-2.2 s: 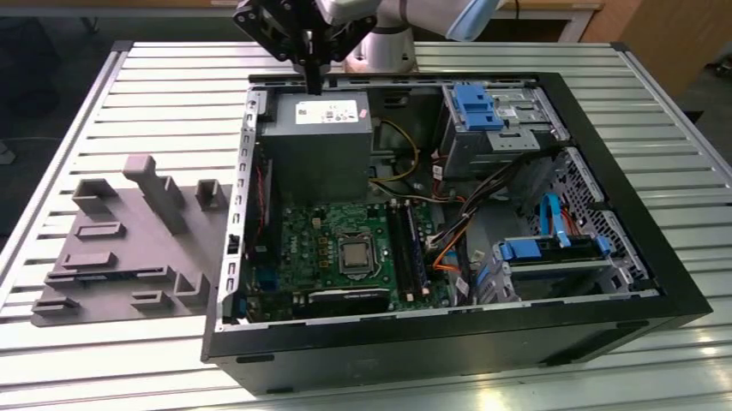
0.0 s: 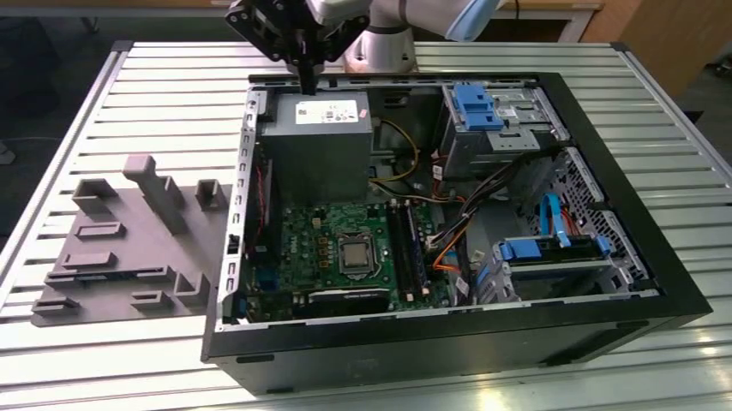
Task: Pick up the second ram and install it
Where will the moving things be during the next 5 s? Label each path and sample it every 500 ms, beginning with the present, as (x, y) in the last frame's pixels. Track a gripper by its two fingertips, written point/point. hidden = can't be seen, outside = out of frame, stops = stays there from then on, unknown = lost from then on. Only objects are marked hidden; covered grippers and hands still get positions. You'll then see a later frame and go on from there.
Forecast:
gripper: (311, 92)/(310, 92) (309, 92)/(309, 92) (308, 92)/(307, 92) (306, 92)/(306, 92) (304, 92)/(304, 92) (303, 92)/(302, 92) (301, 92)/(300, 92) (299, 92)/(298, 92) (297, 92)/(296, 92) stops

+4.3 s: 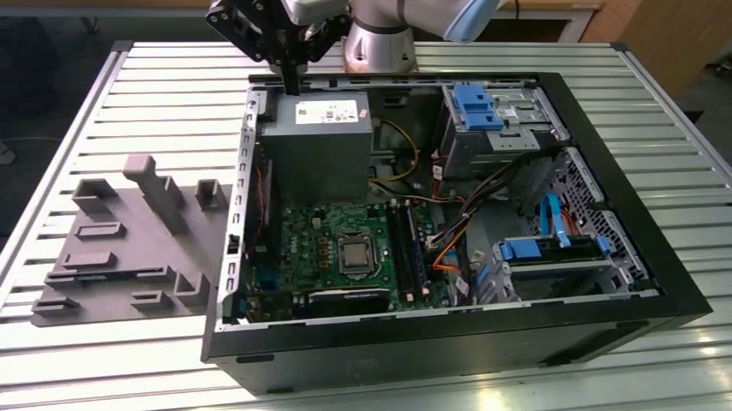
gripper: (296, 92)/(295, 92) (294, 92)/(293, 92) (291, 92)/(291, 92) (289, 92)/(288, 92) (287, 92)/(286, 92) (284, 92)/(284, 92) (282, 92)/(282, 92) (280, 92)/(279, 92) (278, 93)/(277, 93) stops

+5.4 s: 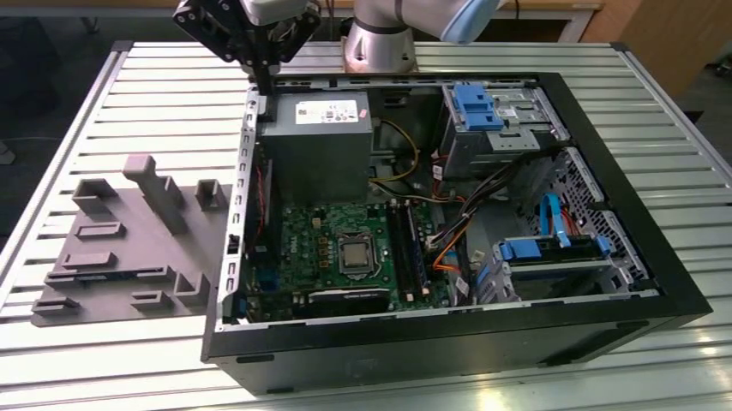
gripper: (270, 93)/(270, 93) (268, 93)/(267, 93) (265, 93)/(265, 93) (263, 93)/(262, 93) (260, 93)/(260, 93) (257, 93)/(256, 93) (254, 93)/(253, 93) (251, 93)/(250, 93) (248, 93)/(247, 93) (245, 93)/(244, 93) (242, 93)/(241, 93)

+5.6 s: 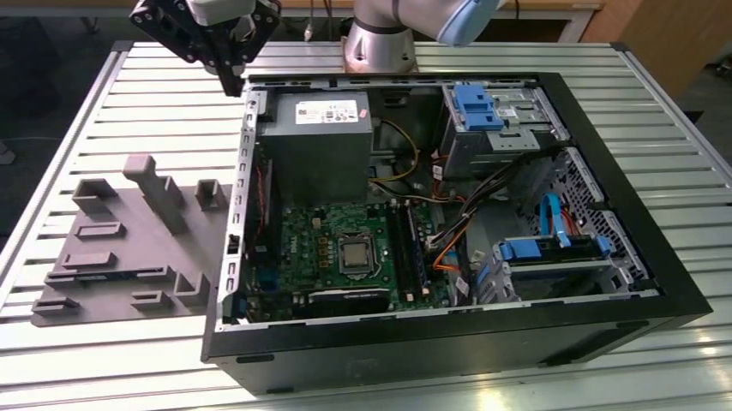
gripper: (238, 93)/(237, 93) (234, 94)/(233, 94) (230, 94)/(230, 94) (227, 94)/(227, 94) (225, 94)/(224, 94) (222, 94)/(221, 94) (219, 94)/(219, 94) (216, 94)/(216, 94) (214, 94)/(213, 94) (210, 94)/(209, 94) (205, 94)/(205, 94)

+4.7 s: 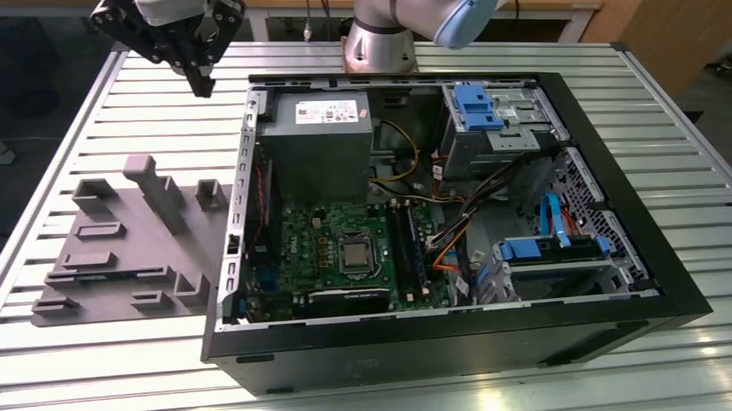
gripper: (208, 94)/(208, 94) (202, 95)/(202, 95) (196, 95)/(196, 95) (191, 96)/(190, 96) (185, 97)/(184, 97) (180, 97)/(179, 97) (175, 98)/(175, 98) (170, 98)/(170, 98) (166, 98)/(165, 98) (161, 99)/(160, 99) (155, 99)/(155, 99)

